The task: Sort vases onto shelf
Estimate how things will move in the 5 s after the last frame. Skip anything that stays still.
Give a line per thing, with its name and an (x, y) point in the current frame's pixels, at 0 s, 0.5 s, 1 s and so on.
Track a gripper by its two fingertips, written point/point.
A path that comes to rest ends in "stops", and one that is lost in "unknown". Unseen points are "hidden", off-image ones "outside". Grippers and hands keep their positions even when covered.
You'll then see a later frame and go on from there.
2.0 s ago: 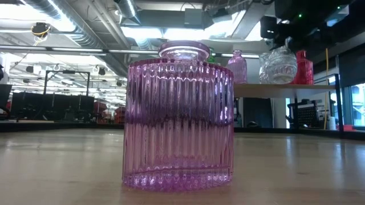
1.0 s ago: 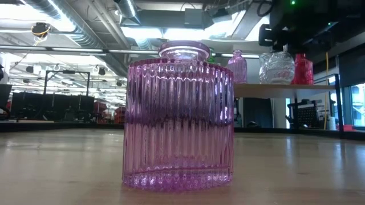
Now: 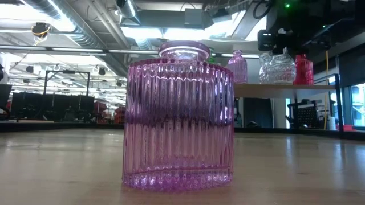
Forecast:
robot's right gripper: (273, 56)/(282, 56) (271, 56)/(281, 56) (270, 58)/(279, 58) (269, 58)/(279, 58) (266, 60)/(281, 60) (265, 57)/(280, 56) (270, 55)/(285, 55) (271, 52)/(286, 52) (267, 46)/(282, 47) (268, 36)/(283, 37) (271, 46)/(286, 48)

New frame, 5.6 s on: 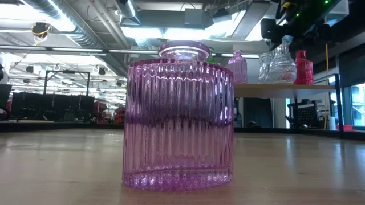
robot's left gripper: outside outside outside outside outside (164, 5)/outside (176, 9)/(178, 2) stops
robot's right gripper: (270, 49)/(285, 51) (268, 50)/(283, 51) (265, 52)/(286, 54) (266, 53)/(285, 55) (268, 44)/(287, 46) outside/(276, 8) outside/(288, 7) (282, 24)/(287, 28) (274, 48)/(274, 48) (276, 56)/(276, 56) (285, 58)/(285, 58)

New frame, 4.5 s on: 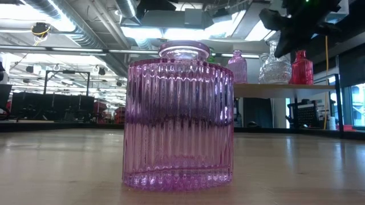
robot's left gripper: (176, 8)/(178, 2) (176, 8)/(178, 2) (176, 8)/(178, 2) (176, 8)/(178, 2) (176, 8)/(178, 2) (171, 17)/(174, 11) (168, 62)/(171, 60) (162, 68)/(166, 66) (161, 84)/(169, 77) (160, 95)/(168, 90) (165, 96)/(170, 93)
robot's right gripper: (276, 56)/(276, 56) (285, 58)/(285, 58) (284, 58)/(284, 58) (283, 61)/(283, 61) (284, 61)/(284, 61) (289, 17)/(289, 17) outside outside outside outside outside

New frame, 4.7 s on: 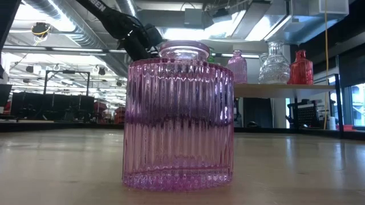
red ribbed glass vase: hidden hidden hidden hidden (160, 54) (178, 25) (188, 13) (194, 6) (195, 2) stops
robot's left gripper: (163, 94)/(170, 89) (167, 99)/(172, 96) (170, 98)/(170, 97) (155, 86)/(156, 85) (158, 46)/(159, 46) (177, 8)/(177, 8) outside outside outside stops
robot's right gripper: outside outside outside outside outside outside outside/(213, 1) outside/(206, 4) outside/(195, 4) outside outside

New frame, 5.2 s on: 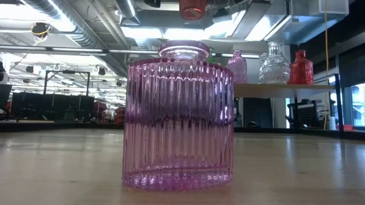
red ribbed glass vase: (193, 0) (192, 0) (194, 0) (241, 0) (272, 7) (285, 20) (292, 28) (299, 19) (305, 27) (310, 45) (312, 50)
robot's right gripper: outside outside outside outside outside/(275, 6) (272, 20)/(284, 26) (279, 31)/(292, 37) (288, 16)/(298, 21) (295, 34)/(307, 38) (300, 50)/(313, 52) (301, 52)/(315, 54)

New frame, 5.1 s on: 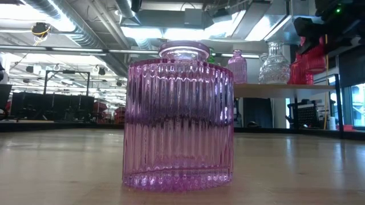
red ribbed glass vase: (313, 51) (315, 53) (316, 54) (314, 56) (313, 59) (316, 62) (315, 62) (314, 63) (315, 63) (313, 63) (311, 63)
robot's left gripper: outside outside (165, 6)/(167, 1) (167, 3)/outside stops
robot's right gripper: (302, 53)/(316, 54) (304, 55)/(318, 57) (304, 55)/(318, 57) (304, 58)/(318, 59) (303, 64)/(318, 64) (304, 65)/(320, 66) (305, 67)/(320, 67) (303, 66)/(318, 67) (302, 66)/(318, 66) (302, 67)/(318, 67) (299, 67)/(317, 67)

